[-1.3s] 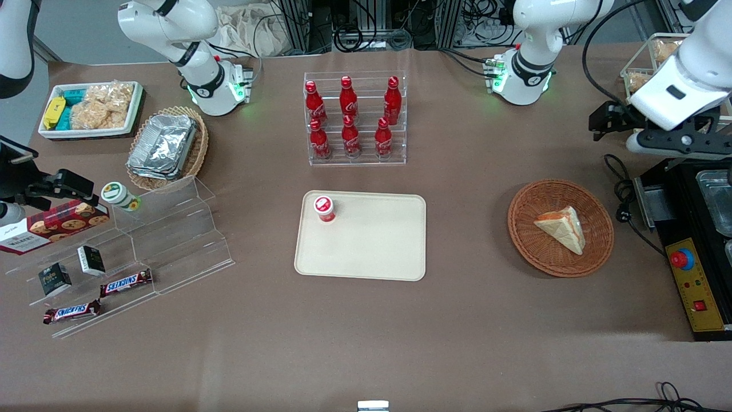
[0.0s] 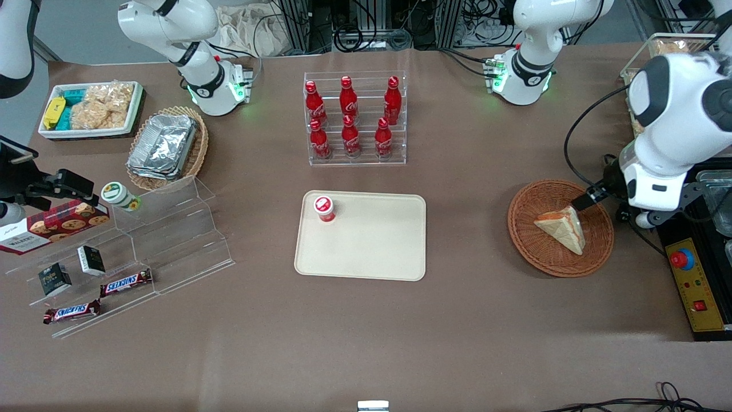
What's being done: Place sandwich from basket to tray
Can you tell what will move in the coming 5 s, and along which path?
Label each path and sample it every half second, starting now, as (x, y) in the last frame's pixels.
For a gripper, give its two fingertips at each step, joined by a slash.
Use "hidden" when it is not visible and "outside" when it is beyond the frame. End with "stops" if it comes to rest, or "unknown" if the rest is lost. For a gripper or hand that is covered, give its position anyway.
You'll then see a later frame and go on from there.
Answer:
wrapped triangular sandwich: (563, 229) (563, 229) (563, 229) (566, 227) (556, 221) (539, 215) hidden (404, 233) stops
gripper: (581, 212)/(610, 191) (576, 237)/(592, 212) (568, 243)/(581, 219) (567, 239)/(572, 228) (573, 226)/(578, 219) (489, 213)/(497, 211) (419, 221)/(425, 221) (402, 229)/(411, 230) (392, 242)/(424, 241) (461, 240)/(500, 233) (551, 207)/(595, 206)

